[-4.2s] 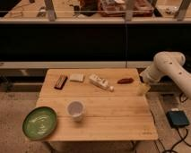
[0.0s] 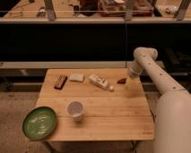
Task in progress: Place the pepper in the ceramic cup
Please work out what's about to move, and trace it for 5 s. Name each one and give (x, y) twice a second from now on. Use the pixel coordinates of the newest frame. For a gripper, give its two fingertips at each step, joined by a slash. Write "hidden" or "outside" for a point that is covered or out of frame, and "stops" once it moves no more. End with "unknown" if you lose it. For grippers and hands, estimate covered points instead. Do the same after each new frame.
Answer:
robot's right gripper: (128, 75)/(126, 89) (128, 78)/(122, 91) (128, 73)/(116, 83) (127, 72)/(114, 82) (136, 77)/(119, 78) (137, 80)/(120, 77) (137, 80)/(120, 77) (134, 81)/(118, 79) (133, 84)/(118, 77) (134, 87)/(124, 72) (131, 87)/(122, 72)

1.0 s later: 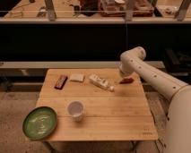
robot's right gripper: (128, 73)/(116, 83) (127, 72)/(114, 82) (136, 77)/(119, 78) (137, 80)/(120, 77) (137, 80)/(120, 77) (134, 81)/(118, 79) (133, 84)/(118, 77) (134, 87)/(124, 72) (131, 87)/(122, 72) (129, 88)/(123, 73) (129, 84)/(128, 69)

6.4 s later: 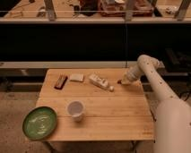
dark red pepper: (125, 81) (125, 81) (125, 81) (125, 81) (125, 81) (125, 81) (125, 81) (126, 81) (126, 82) (124, 81) (119, 77)
robot's right gripper: (122, 83)/(121, 80) (123, 84)/(121, 76) (126, 86)/(122, 72) (126, 86)/(122, 72) (126, 86)/(122, 72) (126, 87)/(122, 72) (126, 90)/(122, 76) (126, 89)/(123, 76) (126, 85)/(124, 81) (124, 82)/(123, 80) (119, 77)/(118, 74)

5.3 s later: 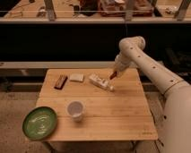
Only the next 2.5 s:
dark red pepper: (115, 74) (103, 80) (94, 88) (83, 97) (76, 102) (73, 104)
robot's right gripper: (115, 74)/(114, 72) (104, 80)/(102, 77) (97, 83)/(95, 80) (86, 94)/(83, 91) (75, 97)/(72, 94) (76, 100)/(72, 97)

